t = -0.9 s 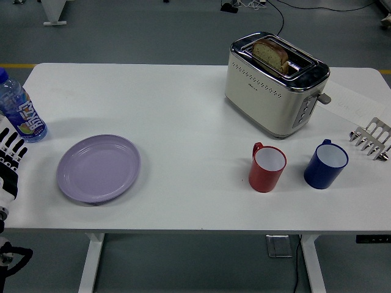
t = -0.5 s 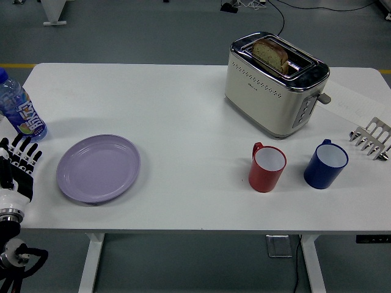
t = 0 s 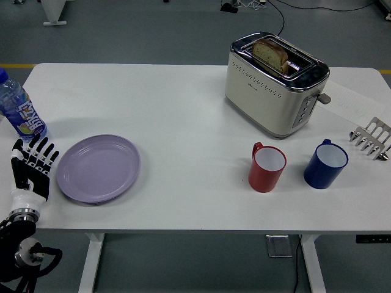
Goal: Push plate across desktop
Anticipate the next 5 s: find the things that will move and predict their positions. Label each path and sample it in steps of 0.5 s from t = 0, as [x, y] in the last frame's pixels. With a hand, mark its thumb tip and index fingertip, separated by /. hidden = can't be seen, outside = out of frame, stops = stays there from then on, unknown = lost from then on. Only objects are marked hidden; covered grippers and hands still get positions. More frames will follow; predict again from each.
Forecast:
purple plate: [98, 168] [101, 169] [113, 171] [125, 171] [135, 170] [144, 170] [150, 170] [154, 172] [161, 175] [172, 180] [180, 185]
black and white robot hand: [20, 141]/[38, 136] [32, 144]/[50, 137] [47, 141]/[65, 135] [59, 136]/[78, 131] [69, 132]/[89, 128] [80, 130]/[99, 126] [87, 128]/[106, 124] [92, 130]/[112, 126] [102, 130]/[121, 128] [116, 133]/[135, 130] [127, 135]/[146, 133]

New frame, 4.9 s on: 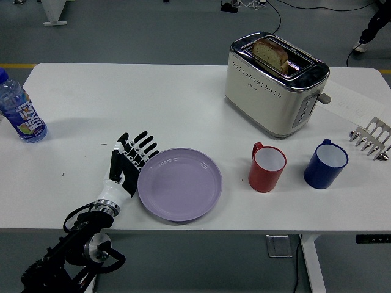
black and white robot hand: [126, 135]/[145, 132] [131, 136]/[150, 134] [112, 127]/[131, 125] [71, 114]/[92, 110] [27, 115]/[42, 109] [0, 121]/[9, 114] outside outside outside outside outside

